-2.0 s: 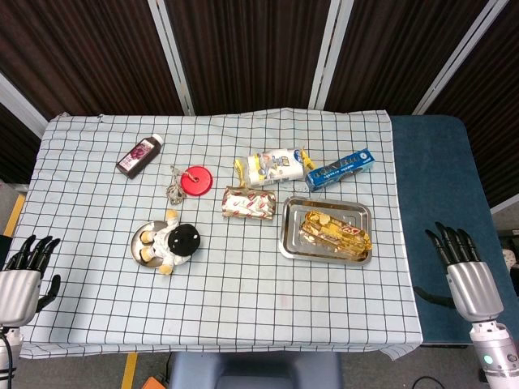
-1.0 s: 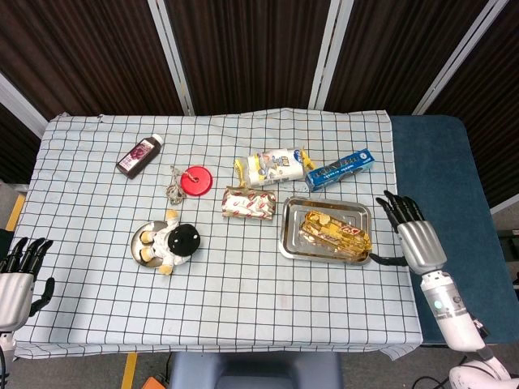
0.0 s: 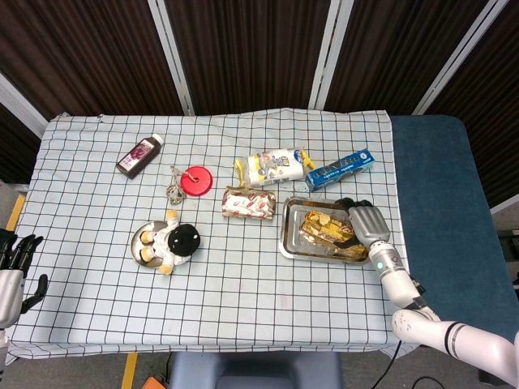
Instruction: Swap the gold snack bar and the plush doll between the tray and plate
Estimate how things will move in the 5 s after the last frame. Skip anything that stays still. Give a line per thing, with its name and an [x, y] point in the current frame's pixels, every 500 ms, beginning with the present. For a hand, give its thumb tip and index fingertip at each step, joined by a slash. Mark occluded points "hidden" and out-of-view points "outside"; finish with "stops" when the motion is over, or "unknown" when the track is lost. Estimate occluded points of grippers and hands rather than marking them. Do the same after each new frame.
gold snack bar: [336, 234] [334, 236] [335, 237] [301, 248] [263, 248] [245, 245] stops
left robot hand: [44, 275]/[42, 237] [41, 274]/[41, 237] [41, 275]/[41, 238] [38, 274]/[36, 237] [32, 272]/[29, 236] [28, 271]/[24, 235] [32, 274]/[30, 237] [55, 274]/[58, 238] [104, 266]/[112, 228] [150, 257]/[159, 219] [166, 257]/[176, 219]
right robot hand: [334, 243]/[336, 202] [332, 241]/[337, 217] [330, 242]/[337, 220] [298, 256]/[300, 232] [261, 257]/[261, 233] [245, 253]/[242, 230] [262, 260]/[246, 209] [383, 257]/[392, 199] [431, 268]/[461, 213] [445, 275]/[487, 222] [443, 274]/[484, 219]

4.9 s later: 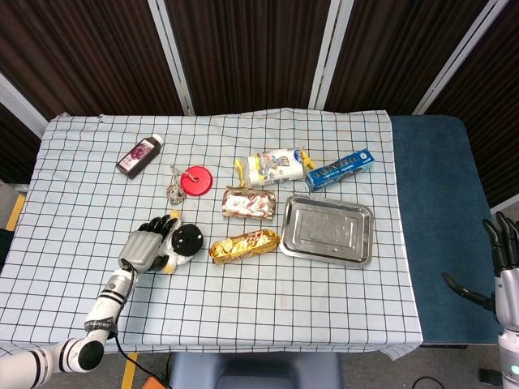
black and white plush doll: [174, 242] [173, 239] [170, 235] [188, 265] [218, 282] [232, 285] [249, 278] stops
left robot hand: [166, 258]/[177, 219] [167, 253]/[175, 220] [164, 248]/[170, 219] [179, 280]/[189, 247] [209, 297]/[220, 265] [222, 299]/[234, 268] [227, 297]/[242, 259] [218, 279]/[233, 241] [229, 267]/[245, 229] [236, 262]/[251, 229] [239, 259]/[253, 229]
right robot hand: [443, 274]/[483, 220] [443, 272]/[485, 218] [442, 271]/[485, 217] [445, 269]/[490, 217] [451, 270]/[504, 217] [456, 272]/[513, 219] [458, 272]/[517, 220] [457, 272]/[517, 220] [452, 276]/[504, 222] [448, 285]/[498, 232] [444, 289]/[491, 237]

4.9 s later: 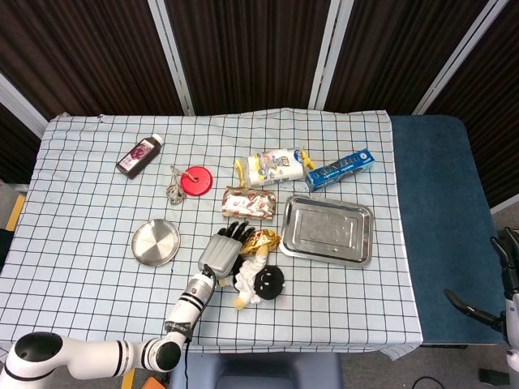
gold snack bar: [245, 246] [240, 243] [232, 235] [203, 230] [169, 235] [161, 240] stops
left robot hand: [241, 259]/[255, 229] [232, 257]/[244, 229] [224, 248]/[233, 221] [197, 243]/[203, 216] [163, 249]/[169, 222] [156, 254]/[160, 227] [147, 253]/[152, 221] [117, 257]/[122, 218] [66, 278]/[66, 239] [47, 284]/[46, 247] [40, 282]/[37, 245]
right robot hand: [444, 289]/[491, 237] [444, 288]/[491, 236] [443, 286]/[489, 235] [442, 284]/[487, 233] [441, 283]/[485, 231] [440, 282]/[483, 230] [435, 283]/[474, 231] [418, 287]/[444, 232] [346, 293]/[339, 237] [280, 295]/[258, 242] [258, 300]/[235, 252]

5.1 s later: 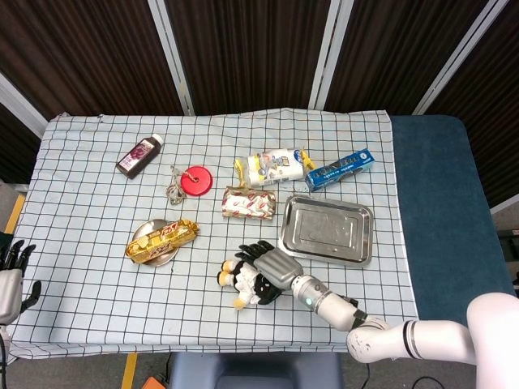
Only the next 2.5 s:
black and white plush doll: [251, 280] [251, 276] [277, 249] [326, 234] [339, 227] [340, 225]
left robot hand: [38, 281]/[35, 245] [38, 282]/[35, 246] [42, 283]/[40, 246] [48, 284]/[47, 249] [50, 285]/[50, 250] [54, 286]/[54, 250]
right robot hand: [259, 302]/[235, 254] [261, 292]/[243, 256] [292, 268]/[274, 229] [335, 254]/[327, 214] [352, 253]/[347, 202] [416, 251]/[441, 198]

